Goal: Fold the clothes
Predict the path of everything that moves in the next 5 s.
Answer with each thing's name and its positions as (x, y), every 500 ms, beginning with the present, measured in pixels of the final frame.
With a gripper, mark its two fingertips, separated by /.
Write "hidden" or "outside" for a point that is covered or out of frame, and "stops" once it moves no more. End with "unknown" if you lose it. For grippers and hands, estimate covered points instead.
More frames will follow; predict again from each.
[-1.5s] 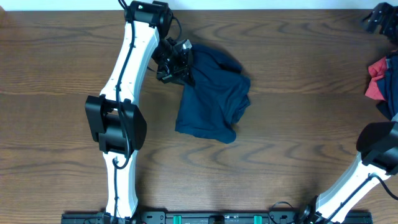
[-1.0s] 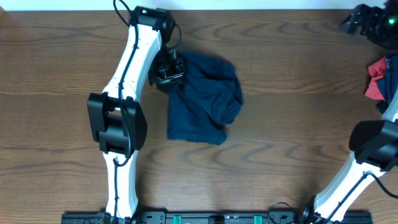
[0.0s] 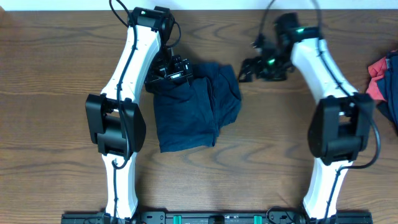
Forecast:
navy blue shorts: (193, 105) (187, 106) (181, 107) (175, 108) (175, 108) (175, 108) (173, 109) (171, 109) (167, 108) (175, 102) (219, 80)
robot's left gripper: (162, 93)/(191, 84) (152, 86)/(180, 75) (140, 81)/(169, 68) (140, 82)/(169, 69) (140, 82)/(169, 69) stops
robot's right gripper: (239, 80)/(263, 80) (213, 100)/(234, 100) (199, 102)/(217, 102) (192, 102)/(209, 102) (202, 98)/(217, 100) (196, 103)/(209, 103) (192, 106)/(207, 105) (185, 105)/(202, 105) (189, 108)/(189, 108) (199, 100)/(199, 100) (253, 88)/(253, 88)

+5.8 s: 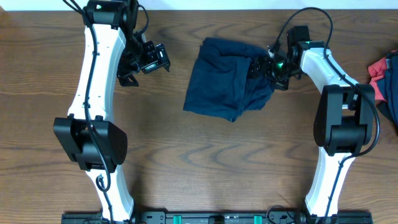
navy blue shorts: (228, 78) (228, 78) (228, 78) (228, 78) (228, 78) (227, 78) (226, 78) (226, 78) (224, 77) (219, 76) (246, 59)
robot's right gripper: (246, 77)/(266, 86) (253, 84)/(274, 93) (255, 81)/(276, 91) (244, 83)/(265, 90) (247, 74)/(270, 81) (236, 77)/(260, 80) (240, 85)/(260, 90) (246, 85)/(271, 93) (242, 89)/(265, 94) (246, 90)/(246, 90) (260, 69)/(260, 69)

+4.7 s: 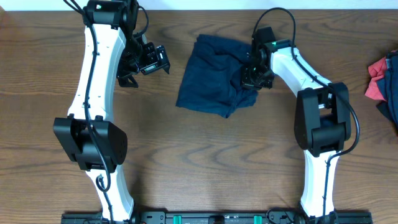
navy blue shorts: (218, 75) (259, 51) (300, 35) (344, 39) (379, 54) (391, 66) hidden (392, 86) stops
robot's left gripper: (139, 84)/(169, 73) (139, 85)/(169, 73) (140, 85)/(170, 73) (160, 83)/(190, 75) (166, 84)/(197, 77) (166, 85)/(197, 77) (167, 86)/(197, 77) (169, 81)/(198, 72) (177, 85)/(205, 78) stops
robot's right gripper: (246, 88)/(246, 88) (276, 54)/(276, 54) (320, 30)/(320, 30) (364, 33)/(364, 33) outside outside outside outside outside outside outside

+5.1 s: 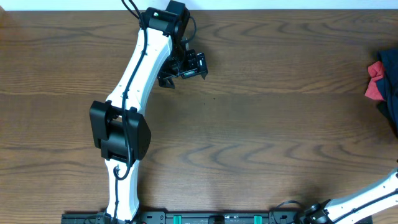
robot's left gripper: (177, 85)/(206, 78) (177, 85)/(206, 78) (178, 84)/(207, 76) (180, 82)/(209, 75) (180, 81)/(209, 75) (158, 64)/(192, 59) (99, 64)/(145, 56) (93, 72)/(139, 64) (91, 74)/(137, 65) (88, 77)/(132, 63) (17, 84)/(59, 58)

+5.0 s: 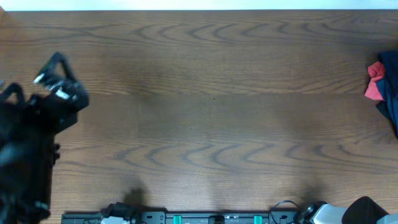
robot's left gripper: (17, 84)/(59, 58) (52, 96)/(84, 79) (70, 120)/(99, 106) (76, 132)/(104, 119) (78, 135)/(105, 122) (91, 139)/(116, 125) (92, 137)/(119, 125) stops
robot's right gripper: outside outside outside outside outside outside outside outside outside outside (328, 57)/(382, 26)

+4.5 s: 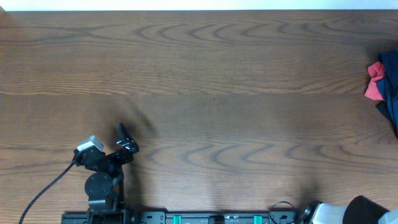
robot's right gripper: outside (328, 57)/(382, 26) (296, 135)/(339, 105) (276, 147)/(310, 123) (286, 131)/(323, 119) (292, 124)/(325, 122) stops

